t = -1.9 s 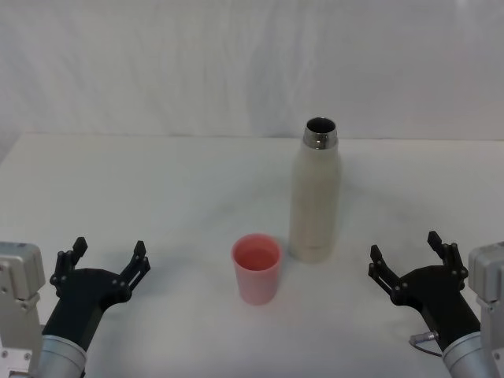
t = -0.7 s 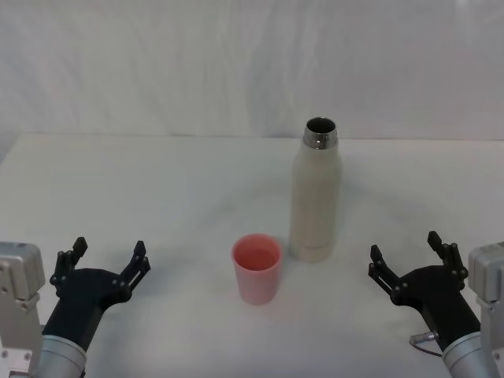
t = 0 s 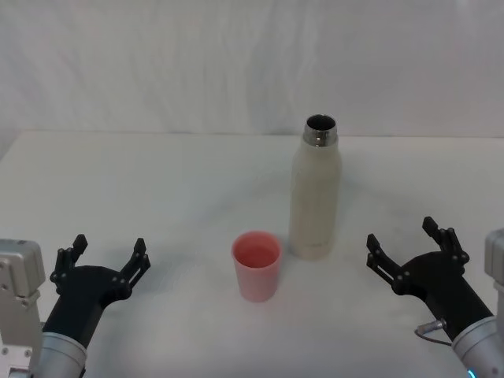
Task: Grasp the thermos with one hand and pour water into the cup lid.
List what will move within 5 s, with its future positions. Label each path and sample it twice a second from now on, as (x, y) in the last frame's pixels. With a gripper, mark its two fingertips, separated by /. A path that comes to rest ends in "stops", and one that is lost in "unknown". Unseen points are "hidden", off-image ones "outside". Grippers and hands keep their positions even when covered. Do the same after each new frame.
robot's right gripper: (373, 240)/(426, 226) (357, 232)/(406, 216) (343, 221)/(388, 204) (329, 214)/(372, 197) (320, 207)/(363, 190) (313, 203)/(355, 185) (308, 201)/(350, 183) (303, 200)/(344, 181) (302, 197)/(343, 178) (300, 193)/(341, 175) (296, 189)/(337, 171)

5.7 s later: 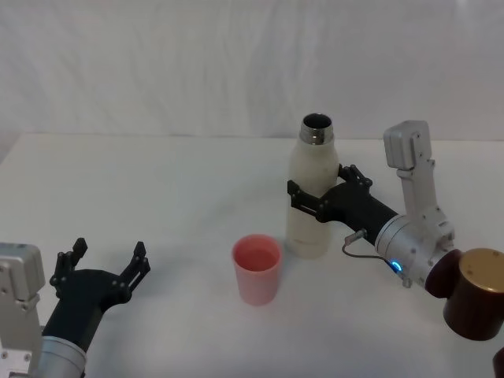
cream thermos bottle: (313, 190) (312, 190) (312, 190) (313, 188) (323, 182) (343, 184) (345, 195) (342, 204) (341, 211) stops
robot's right gripper: (290, 185)/(331, 168) (287, 183)/(327, 166) (288, 182)/(326, 166) (288, 182)/(326, 166) (298, 174)/(338, 156) (317, 183)/(358, 156) (312, 204)/(349, 168) (310, 217)/(339, 174) (310, 230)/(331, 184) (314, 234)/(331, 187) (308, 233)/(322, 185)

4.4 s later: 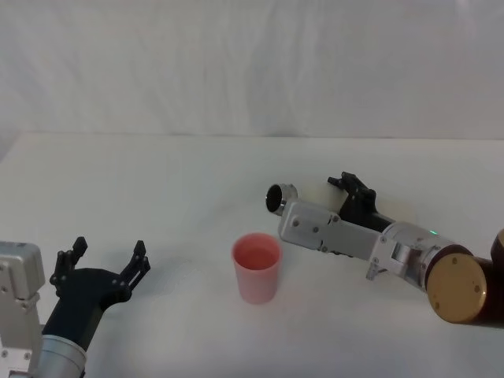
robot's right gripper: (314, 234)/(331, 187) (310, 233)/(325, 185) (309, 235)/(319, 187) (311, 238)/(319, 191) (315, 238)/(320, 191) (317, 236)/(320, 189) (318, 235)/(321, 187) (317, 232)/(318, 185) stops

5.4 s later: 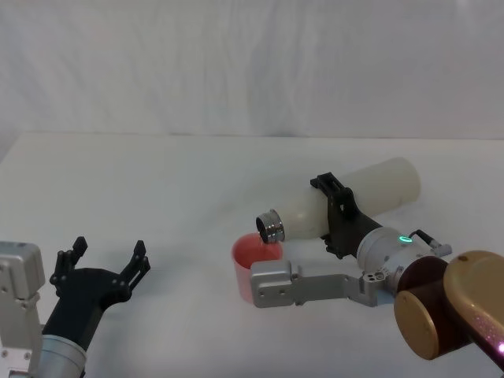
cream thermos bottle: (341, 201) (341, 201) (342, 200) (342, 201) (343, 201) (340, 200) (348, 194) (359, 186) (372, 176) (368, 167) (353, 166)
robot's right gripper: (319, 233)/(316, 186) (320, 233)/(316, 186) (320, 233)/(316, 186) (320, 234)/(316, 187) (322, 234)/(317, 188) (320, 232)/(317, 186) (315, 223)/(324, 175) (325, 207)/(355, 161) (341, 186)/(385, 150) (340, 169)/(386, 144) (327, 159)/(370, 140)

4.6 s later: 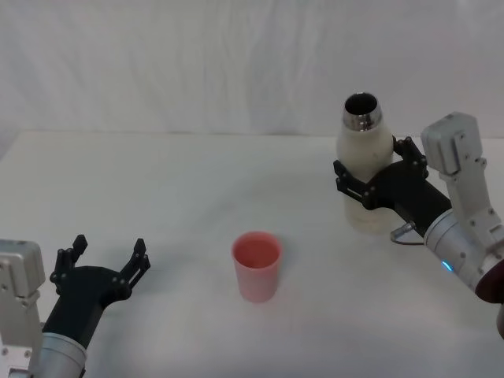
cream thermos bottle: (366, 165) (349, 166) (332, 166) (318, 168) (315, 175) (311, 181) (310, 184) (309, 183) stops
robot's right gripper: (338, 167)/(384, 143) (322, 158)/(365, 140) (304, 156)/(345, 142) (295, 159)/(335, 145) (292, 165)/(331, 151) (288, 173)/(327, 158) (286, 176)/(325, 162) stops

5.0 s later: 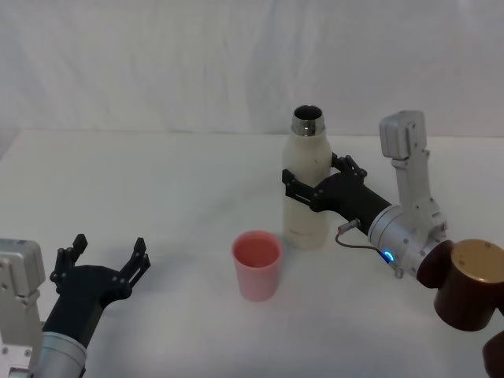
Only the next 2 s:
robot's right gripper: (286, 178)/(326, 162) (293, 183)/(334, 167) (301, 188)/(343, 172) (307, 217)/(351, 197) (298, 241)/(343, 220)

